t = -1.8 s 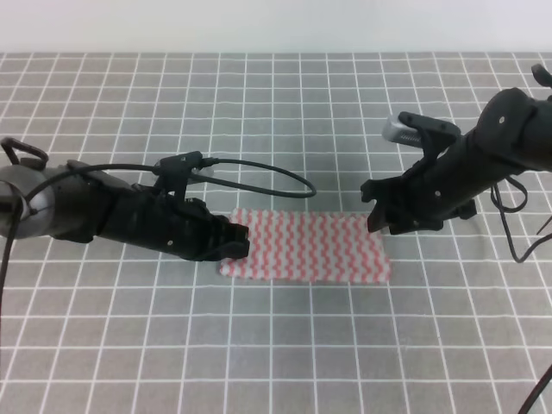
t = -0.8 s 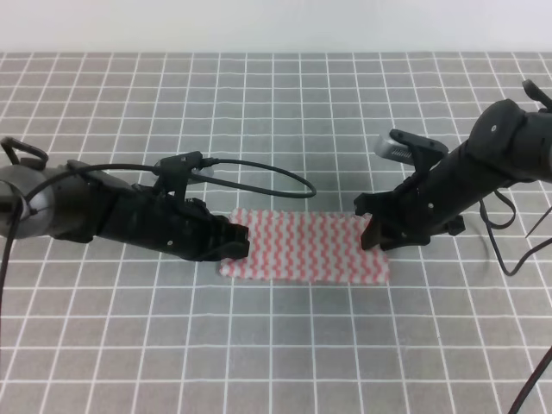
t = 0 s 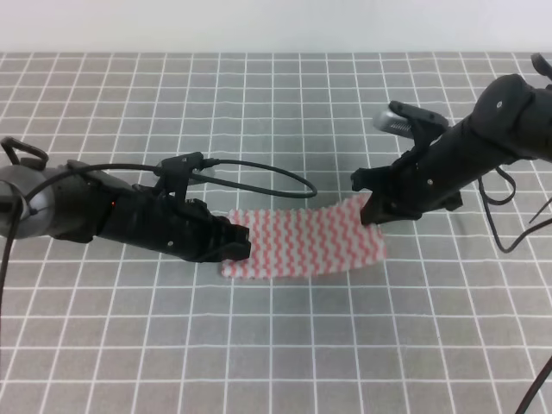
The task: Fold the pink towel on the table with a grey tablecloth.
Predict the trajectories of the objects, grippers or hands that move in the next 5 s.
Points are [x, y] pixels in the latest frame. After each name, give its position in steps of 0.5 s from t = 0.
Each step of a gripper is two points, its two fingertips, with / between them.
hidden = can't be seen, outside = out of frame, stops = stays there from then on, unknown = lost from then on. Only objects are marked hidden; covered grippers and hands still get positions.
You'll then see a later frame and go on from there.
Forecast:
pink and white zigzag towel: [306, 241] [284, 243] [270, 244] [268, 244] stops
left gripper: [249, 251]/[248, 233] [249, 251]/[248, 233] [250, 249]/[249, 231] [231, 235]/[226, 216] [227, 234]/[222, 215] [228, 235]/[223, 216] [228, 235]/[223, 216] [228, 235]/[223, 216] [228, 235]/[223, 216] [218, 219]/[213, 201] [232, 223]/[230, 209]
right gripper: [363, 222]/[354, 182] [313, 222]/[306, 182] [273, 230]/[265, 192] [263, 229]/[255, 192] [258, 226]/[252, 187] [254, 224]/[248, 186] [252, 224]/[244, 187] [250, 227]/[243, 190] [247, 227]/[242, 191] [252, 235]/[248, 201] [267, 255]/[257, 219]

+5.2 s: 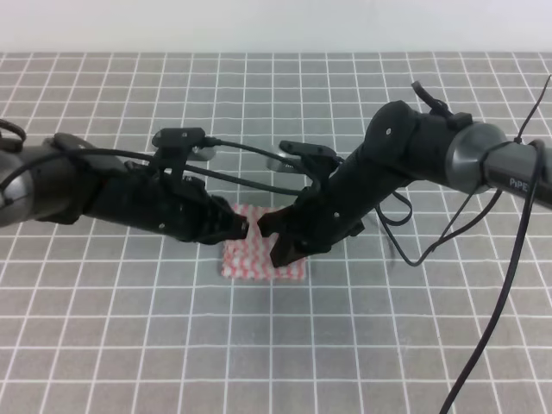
left gripper: [246, 234]/[247, 222] [238, 257]/[240, 244] [244, 256]/[246, 244] [249, 256]/[249, 243] [245, 221]/[248, 210] [239, 194]/[242, 185] [179, 227]/[182, 186] [83, 298]/[85, 202] [68, 320]/[65, 251] [54, 342]/[44, 301] [40, 365]/[23, 350]
right gripper: [274, 264]/[260, 227] [281, 263]/[267, 225] [280, 262]/[268, 224] [279, 256]/[268, 219] [279, 219]/[270, 184] [288, 208]/[277, 174] [335, 195]/[326, 168] [405, 176]/[402, 160] outside outside outside

